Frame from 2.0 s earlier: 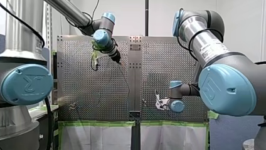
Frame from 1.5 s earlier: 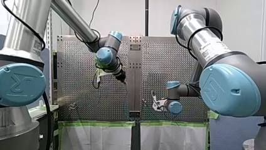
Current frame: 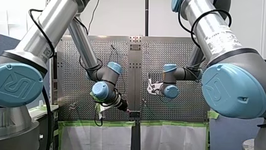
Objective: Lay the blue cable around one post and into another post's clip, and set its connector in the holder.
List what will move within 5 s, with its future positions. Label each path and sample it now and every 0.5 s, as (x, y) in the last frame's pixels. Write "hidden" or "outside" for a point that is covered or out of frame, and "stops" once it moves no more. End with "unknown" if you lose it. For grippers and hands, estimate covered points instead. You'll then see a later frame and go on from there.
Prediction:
robot's left gripper: (126, 107) (131, 103) (137, 103) (141, 99) (142, 105) (141, 105) (141, 103) (141, 102) (137, 104) (136, 104) (135, 103)
robot's right gripper: (159, 86) (157, 85) (156, 85) (156, 84) (156, 84) (156, 84) (155, 84) (156, 85) (156, 85) (160, 94) (171, 100)

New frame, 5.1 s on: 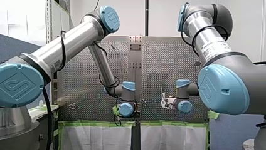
robot's right gripper: (172, 100) (172, 104) (173, 106) (173, 105) (173, 104) (173, 104) (173, 103) (174, 102) (176, 102) stops

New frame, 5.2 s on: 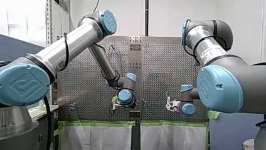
robot's left gripper: (134, 105) (137, 99) (139, 99) (139, 98) (135, 97) (140, 96) (144, 96) (146, 96) (145, 96) (142, 96) (142, 97)

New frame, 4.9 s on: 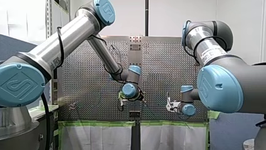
robot's left gripper: (142, 96) (142, 97) (137, 96) (125, 90) (118, 79) (107, 65) (108, 50) (109, 57) (108, 58) (109, 60) (107, 60)

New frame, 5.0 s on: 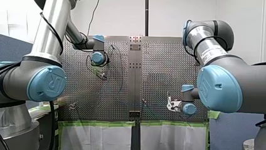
blue cable with connector: (123, 83) (124, 83) (126, 82) (128, 80) (129, 79) (130, 78) stops
robot's right gripper: (177, 104) (176, 93) (176, 84) (178, 71) (183, 56) (191, 52) (198, 60) (195, 62) (200, 64) stops

